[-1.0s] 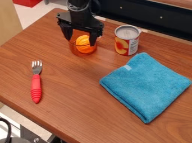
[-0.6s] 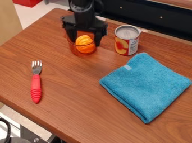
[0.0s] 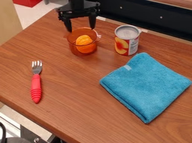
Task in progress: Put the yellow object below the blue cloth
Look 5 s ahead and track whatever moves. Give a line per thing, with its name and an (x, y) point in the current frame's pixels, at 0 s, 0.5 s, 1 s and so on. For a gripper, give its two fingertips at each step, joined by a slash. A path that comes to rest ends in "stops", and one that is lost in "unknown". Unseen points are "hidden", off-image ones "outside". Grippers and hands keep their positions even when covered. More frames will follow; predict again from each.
yellow-orange toy croissant: (85, 44) (85, 44) (85, 44) (85, 44) (86, 44) (87, 43) (85, 38) (83, 33) (81, 27) (88, 59) (95, 91)
black robot gripper: (70, 32)/(93, 29) (73, 35)/(94, 31) (73, 37)/(93, 32) (73, 42)/(93, 37) (75, 45)/(94, 41) (77, 46)/(95, 42) (74, 40)/(94, 36) (72, 35)/(92, 31) (69, 30)/(91, 25) (76, 59)/(99, 60) (84, 87)/(107, 94)

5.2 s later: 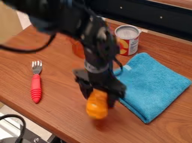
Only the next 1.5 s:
yellow-orange toy croissant: (97, 104) (106, 126) (108, 127) (109, 128)
black robot gripper: (86, 99)/(110, 107) (95, 118)/(120, 130) (95, 109)/(121, 119) (93, 99)/(122, 107)

